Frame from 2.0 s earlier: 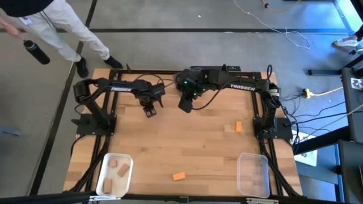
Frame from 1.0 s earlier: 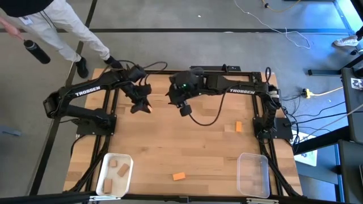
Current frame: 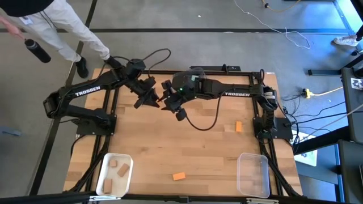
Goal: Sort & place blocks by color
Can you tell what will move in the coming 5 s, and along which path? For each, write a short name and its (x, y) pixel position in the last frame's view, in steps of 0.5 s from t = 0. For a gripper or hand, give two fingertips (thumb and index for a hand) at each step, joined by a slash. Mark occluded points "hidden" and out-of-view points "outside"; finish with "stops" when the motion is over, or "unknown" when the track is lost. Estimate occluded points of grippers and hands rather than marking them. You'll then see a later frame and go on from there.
small orange cube: (158, 104) (158, 103) (159, 103) (160, 101) (161, 99) (162, 97) (163, 95) (164, 94) hidden hidden hidden
black water bottle: (38, 51) (37, 52) (36, 52) (38, 51) (41, 49) (43, 48) (50, 46) (57, 45) (52, 52) (44, 64) (31, 81)
human hand: (24, 37)/(23, 40) (24, 37)/(22, 40) (23, 37)/(21, 40) (25, 36)/(23, 39) (27, 34)/(25, 37) (30, 32)/(28, 35) (39, 31)/(37, 33) (47, 29)/(45, 32) (41, 37)/(38, 39) (35, 38)/(32, 40) (30, 28)/(27, 32)
robot's left gripper: (161, 103)/(160, 106) (163, 100)/(162, 103) (162, 103)/(160, 106) (162, 101)/(161, 104) (165, 97)/(164, 100) stops
robot's right gripper: (161, 110)/(158, 103) (161, 105)/(158, 98) (161, 106)/(158, 99) (162, 109)/(159, 102) (162, 106)/(160, 99) (163, 106)/(161, 98) (163, 106)/(161, 98) (162, 104)/(161, 95) stops

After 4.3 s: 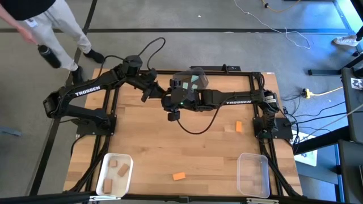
small orange cube: hidden hidden hidden hidden hidden hidden hidden hidden (249, 138) (252, 160) (252, 162)
black water bottle: (49, 57) (36, 74) (23, 92) (10, 109) (4, 154) (1, 182) hidden hidden hidden hidden hidden
human hand: (37, 41)/(34, 44) (32, 32)/(29, 35) (27, 23)/(23, 27) (22, 14)/(18, 19) (14, 29)/(10, 36) outside outside outside outside outside outside
robot's left gripper: (167, 95)/(166, 97) (167, 93)/(166, 97) (166, 95)/(165, 99) (163, 91)/(162, 95) (161, 94)/(160, 100) (163, 100)/(161, 106) (164, 104)/(161, 110) (163, 105)/(161, 111) (163, 103)/(161, 110) stops
robot's right gripper: (161, 100)/(161, 93) (161, 99)/(162, 92) (162, 102)/(162, 96) (166, 102)/(166, 96) (177, 99)/(178, 93) (197, 106)/(200, 101) (198, 118)/(200, 113) (217, 115)/(220, 110) (240, 141)/(244, 138) (247, 164)/(251, 160) (247, 164)/(250, 161)

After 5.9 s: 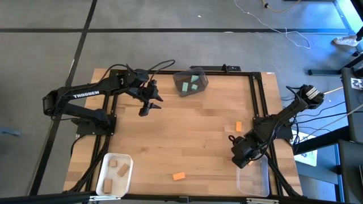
small orange cube: (250, 162) hidden hidden hidden hidden hidden hidden hidden hidden (242, 158) (242, 158)
robot's left gripper: (163, 101)/(161, 108) (163, 101)/(161, 108) (163, 102)/(162, 108) (167, 102)/(166, 109) (164, 122)/(163, 129) (165, 150)/(164, 157) (173, 163)/(172, 170) (173, 162)/(173, 169) (167, 157)/(167, 164) stops
robot's right gripper: (244, 164)/(248, 160) (244, 163)/(248, 160) (241, 164)/(246, 159) (230, 155)/(233, 149) (222, 148)/(224, 141) (221, 148)/(223, 140) (214, 161)/(211, 152) (193, 174)/(190, 166) (185, 178)/(182, 172) (180, 182)/(177, 176) (181, 180)/(178, 173)

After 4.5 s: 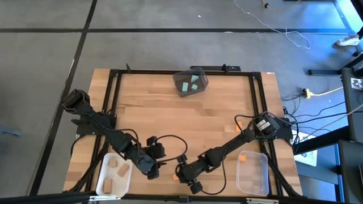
robot's left gripper: (166, 157)/(166, 164) (166, 157)/(166, 164) (166, 157)/(166, 164) (166, 157)/(166, 164) (166, 157)/(166, 164) (166, 157)/(166, 164) (164, 157)/(164, 164) (160, 157)/(159, 164) (158, 158)/(158, 165) (158, 149)/(158, 157) (158, 148)/(159, 155)
robot's right gripper: (180, 182)/(177, 176) (181, 180)/(178, 173) (182, 179)/(180, 172) (183, 176)/(182, 169) (181, 171)/(180, 166) (181, 173)/(181, 168) (188, 168)/(188, 163) (197, 155)/(197, 150) (208, 151)/(209, 146) (208, 149)/(209, 144) (234, 140)/(237, 135)

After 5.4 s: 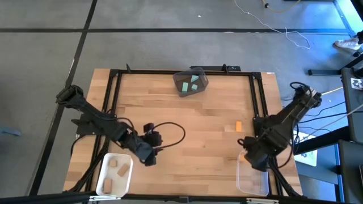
robot's left gripper: (163, 143)/(163, 150) (177, 135)/(177, 142) (178, 133)/(178, 140) (178, 133)/(178, 140) (178, 134)/(177, 141) (176, 135)/(176, 141) (175, 134)/(175, 141) (176, 132)/(176, 138) stops
robot's right gripper: (260, 155)/(261, 150) (261, 168)/(261, 163) (256, 173)/(255, 167) (256, 174)/(256, 168) (259, 175)/(258, 167) (249, 157)/(253, 150) (236, 135)/(243, 132) (235, 131)/(242, 128) (233, 128)/(240, 126) (232, 127)/(238, 125) (226, 126)/(233, 124)

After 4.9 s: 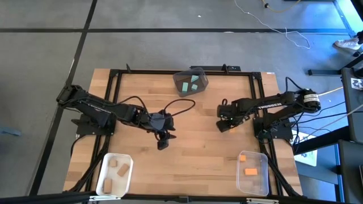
robot's right gripper: (226, 128)/(232, 126) (229, 125)/(236, 123) (230, 125)/(236, 123) (230, 125)/(236, 123) (230, 126)/(236, 126) (227, 124)/(230, 122) (226, 130)/(229, 127) (240, 158)/(242, 154) (254, 168)/(257, 164) (251, 169)/(254, 164) (250, 170)/(255, 165)

